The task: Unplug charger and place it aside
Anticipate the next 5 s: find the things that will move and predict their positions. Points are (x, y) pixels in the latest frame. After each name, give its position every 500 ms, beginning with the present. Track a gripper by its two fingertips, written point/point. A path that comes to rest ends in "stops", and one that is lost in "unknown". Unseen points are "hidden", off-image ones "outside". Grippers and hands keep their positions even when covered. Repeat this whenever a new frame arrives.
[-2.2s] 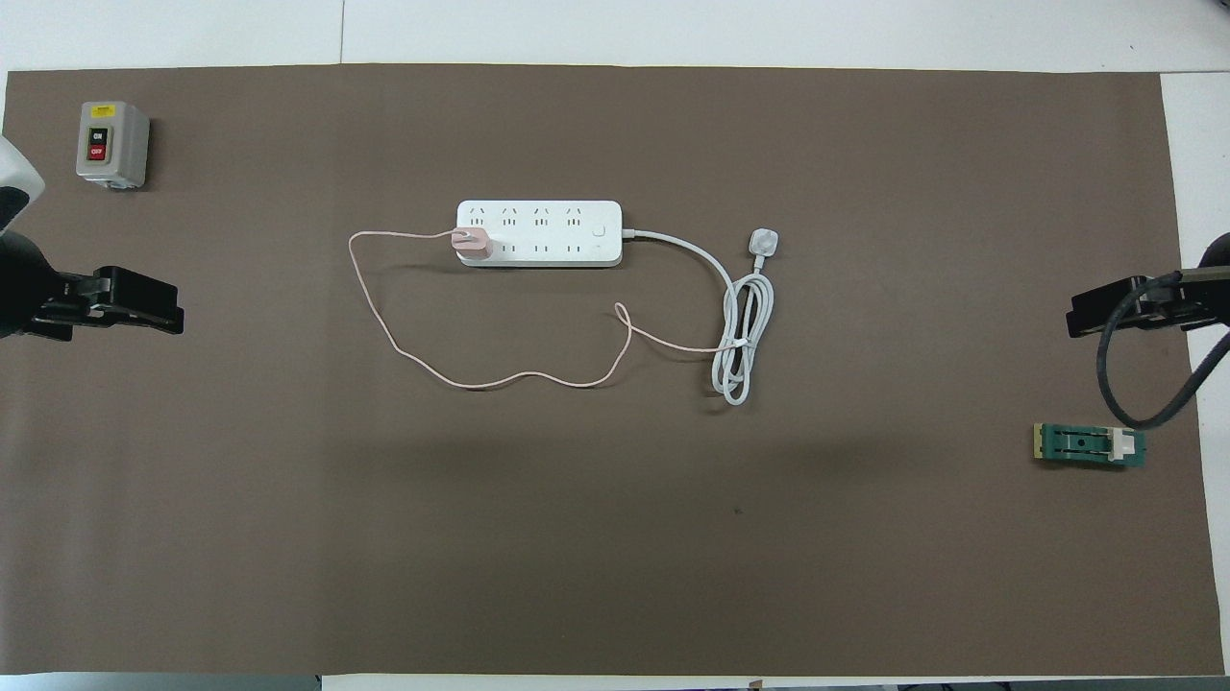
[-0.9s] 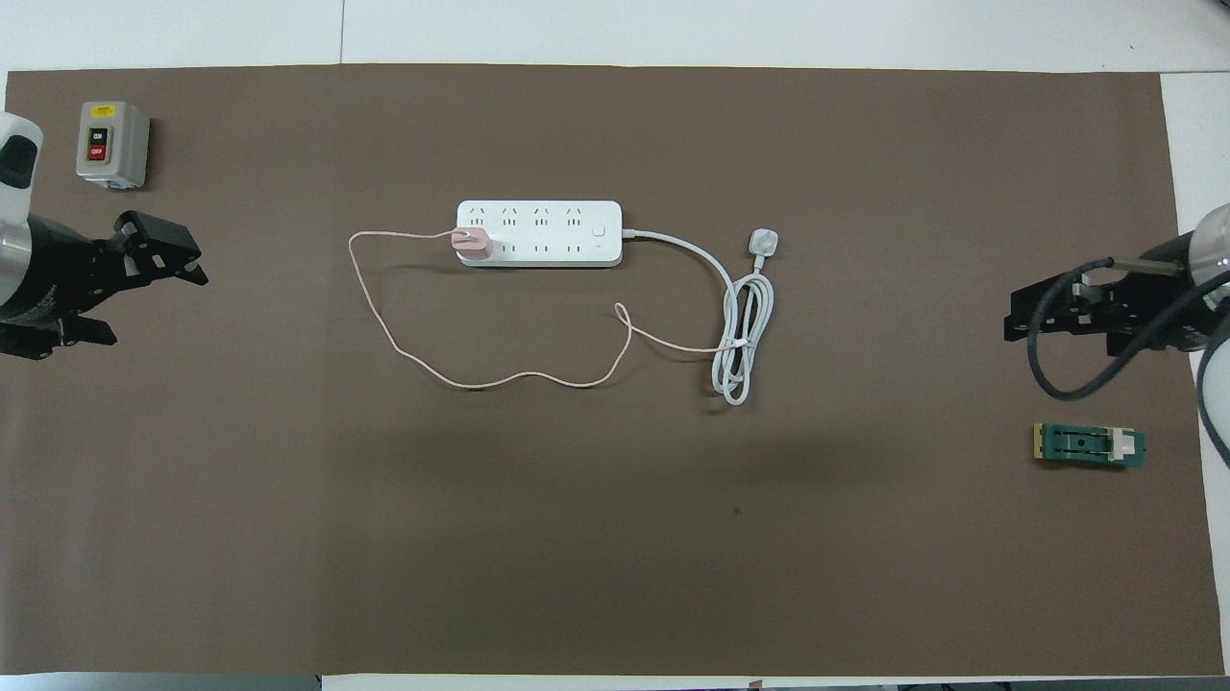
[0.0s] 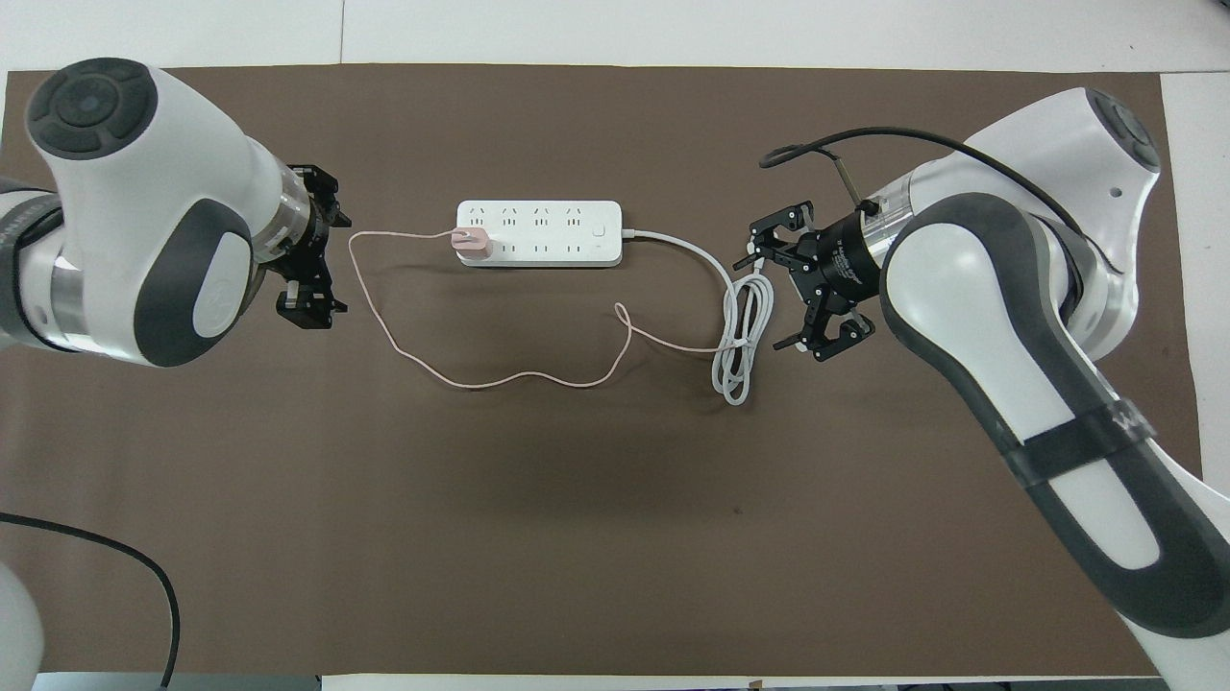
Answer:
robot's left gripper: (338, 225)/(335, 303) (390, 213)/(396, 285) (417, 202)/(425, 272) (434, 199)/(441, 269) (456, 197)/(468, 266) (464, 204)/(475, 272) (465, 206)/(475, 273) (467, 213)/(473, 279) (469, 215)/(473, 282) (475, 233)/(477, 268) (475, 234)/(476, 257)
robot's right gripper: (778, 339)/(741, 268) (680, 307)/(664, 237) (632, 270)/(627, 205) (603, 258)/(600, 194) (588, 263)/(585, 200) stops

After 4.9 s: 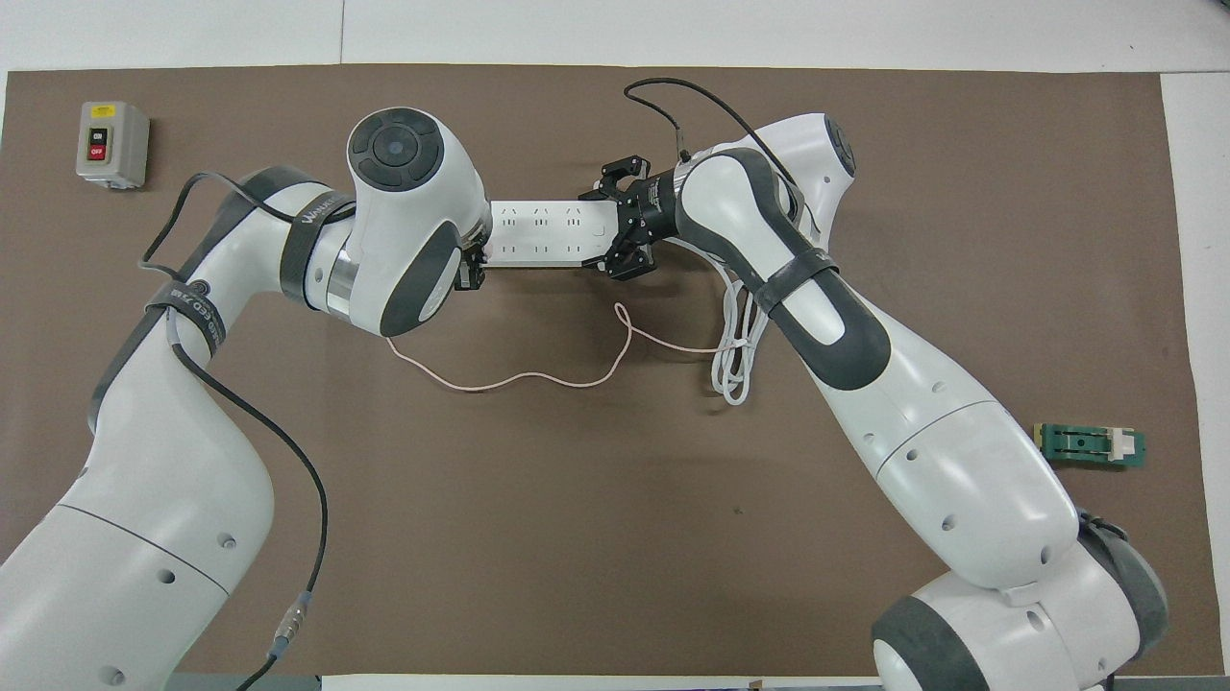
pink charger: hidden hidden hidden (455, 248) (413, 264) (342, 294) (276, 323) (259, 350) (252, 367) stops
robot's left gripper: (475, 234)/(476, 257) (475, 234)/(476, 257) (475, 234)/(474, 256) (459, 236)/(457, 259) (423, 249)/(414, 272) (356, 290)/(338, 308) (286, 317)/(263, 329) (256, 316)/(201, 340) (239, 286)/(160, 320) (171, 266)/(78, 299) (174, 285)/(75, 308)
robot's right gripper: (585, 261)/(581, 204) (585, 261)/(581, 204) (585, 261)/(581, 204) (585, 261)/(581, 204) (583, 263)/(578, 203) (582, 260)/(578, 196) (629, 273)/(618, 206) (745, 292)/(708, 228) (825, 295)/(766, 243) (945, 276)/(865, 252) (1046, 241)/(959, 250)

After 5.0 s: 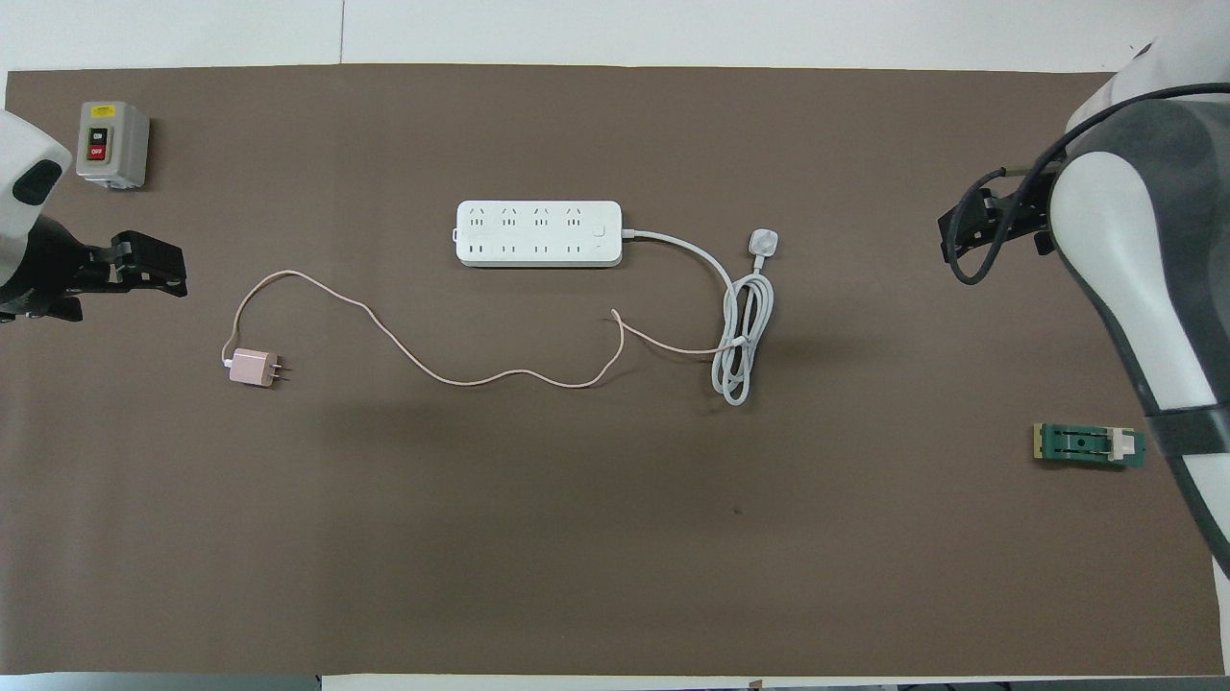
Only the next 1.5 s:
robot's left gripper: (173, 284)/(74, 308) (183, 287)/(84, 308) (191, 310)/(91, 315) (189, 310)/(89, 311)
robot's right gripper: (1041, 242)/(954, 251) (1155, 243)/(1052, 263) (1176, 303)/(1071, 320) (1176, 311)/(1071, 318)

